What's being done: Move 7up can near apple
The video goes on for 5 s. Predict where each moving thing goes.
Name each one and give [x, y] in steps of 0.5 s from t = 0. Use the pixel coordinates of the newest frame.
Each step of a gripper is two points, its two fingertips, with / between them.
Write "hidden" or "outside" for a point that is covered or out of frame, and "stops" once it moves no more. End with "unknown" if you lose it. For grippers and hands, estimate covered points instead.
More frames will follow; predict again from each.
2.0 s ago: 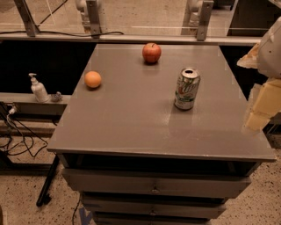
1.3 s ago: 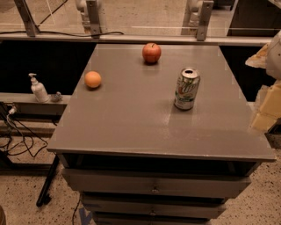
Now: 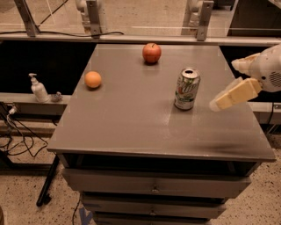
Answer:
7up can: [187, 89] [187, 89] [185, 89] [183, 89] [180, 89] [176, 89] [171, 90] [169, 89] [168, 84] [167, 77] [166, 70]
robot gripper: [212, 107]/[232, 63] [193, 110]/[212, 69] [183, 112]/[201, 70] [177, 114]/[195, 70] [172, 116]/[189, 70] [167, 116]/[183, 72] [159, 111]/[176, 76] [159, 101]/[171, 79] [158, 93]/[169, 75] [157, 86]/[168, 68] [156, 80]/[167, 61]

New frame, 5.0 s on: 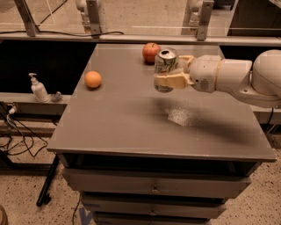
7up can: [166, 70] [148, 62] [137, 58] [134, 56] [143, 56] [158, 54] [169, 54] [172, 53] [173, 51] [171, 52] [171, 52]
robot gripper: [156, 80]/[167, 61] [137, 71]/[149, 53] [126, 67]/[138, 49] [124, 64]/[135, 47] [134, 64]/[144, 47] [149, 61]/[159, 45] [159, 60]/[169, 47] [163, 57]/[173, 45] [164, 55]/[174, 44] [162, 55]/[172, 45] [162, 55]/[172, 45]

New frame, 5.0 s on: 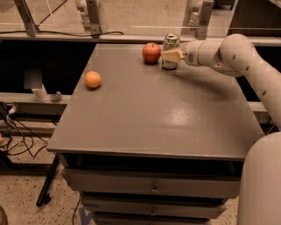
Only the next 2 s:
robot gripper: [162, 55]/[172, 45] [160, 56]/[172, 44] [156, 59]/[174, 41] [158, 59]/[182, 35] [170, 56]/[199, 30]

